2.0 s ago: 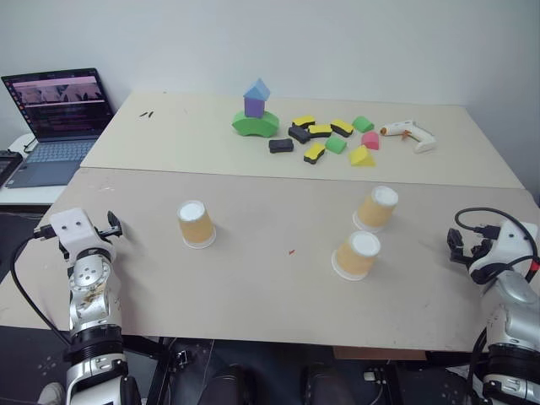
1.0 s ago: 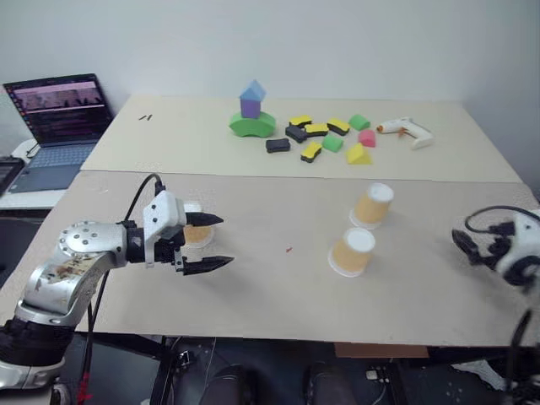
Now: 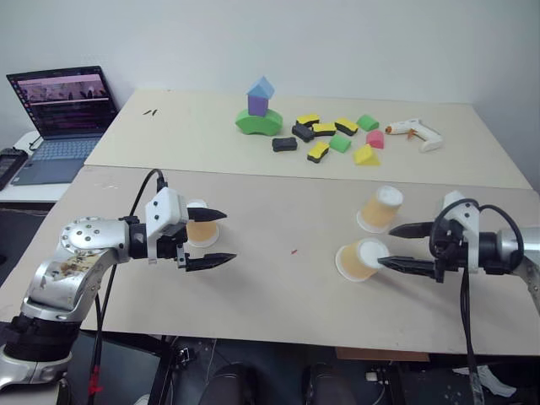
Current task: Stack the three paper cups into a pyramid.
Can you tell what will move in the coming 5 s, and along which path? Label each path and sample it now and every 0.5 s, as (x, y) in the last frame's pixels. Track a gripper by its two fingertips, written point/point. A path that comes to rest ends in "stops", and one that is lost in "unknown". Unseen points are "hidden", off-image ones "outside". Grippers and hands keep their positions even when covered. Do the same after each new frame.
tan paper cup: (361, 260) (359, 256) (359, 256) (359, 256) (359, 256) (352, 249) (309, 227) (283, 234) stops
right gripper: (377, 260)/(388, 233) (364, 246)/(379, 219) (379, 242)/(392, 212) (377, 274)/(389, 244) (361, 261)/(373, 230) (354, 252)/(368, 224) (314, 230)/(324, 199) (284, 235)/(289, 208) (280, 238)/(283, 206) (311, 228)/(320, 203) (342, 216)/(360, 198)

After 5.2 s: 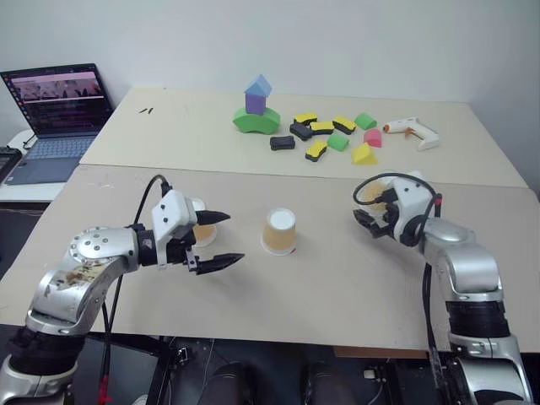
tan paper cup: (378, 197) (381, 193) (378, 192) (366, 190) (344, 207) (324, 235) (316, 235) (318, 238) stops
left gripper: (245, 255)/(231, 217) (246, 250)/(231, 212) (246, 249)/(230, 211) (246, 248)/(230, 211) (247, 249)/(231, 212) (248, 249)/(232, 211) (248, 249)/(232, 211) (246, 243)/(229, 206) (228, 229)/(198, 204) (208, 224)/(166, 214) (215, 222)/(175, 216)
right gripper: (354, 211)/(376, 196) (366, 189)/(391, 174) (367, 176)/(392, 165) (357, 176)/(377, 163) (332, 203)/(342, 180) (313, 233)/(318, 208) (302, 232)/(308, 206) (304, 225)/(310, 193) (312, 212)/(319, 177) (317, 210)/(328, 175) (323, 203)/(336, 170)

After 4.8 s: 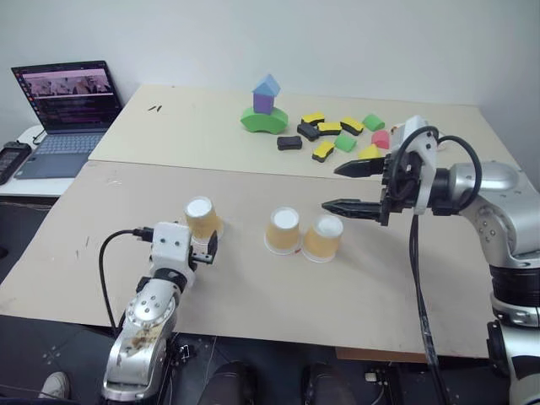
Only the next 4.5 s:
tan paper cup: (203, 220) (201, 220) (199, 219) (236, 185) (306, 156) (314, 198) (316, 205) stops
left gripper: (216, 230)/(175, 223) (214, 210)/(175, 206) (209, 199)/(181, 198) (248, 164)/(227, 157) (324, 136)/(314, 117) (334, 189)/(332, 166) (338, 200)/(338, 176) (337, 197)/(336, 169) (301, 176)/(289, 151) (208, 129)/(175, 128)
right gripper: (321, 205)/(333, 171) (326, 201)/(339, 168) (328, 200)/(343, 168) (333, 200)/(350, 170) (340, 205)/(362, 177) (353, 206)/(378, 179) (357, 208)/(383, 181) (356, 207)/(383, 181) (362, 205)/(391, 181) (375, 199)/(409, 181)

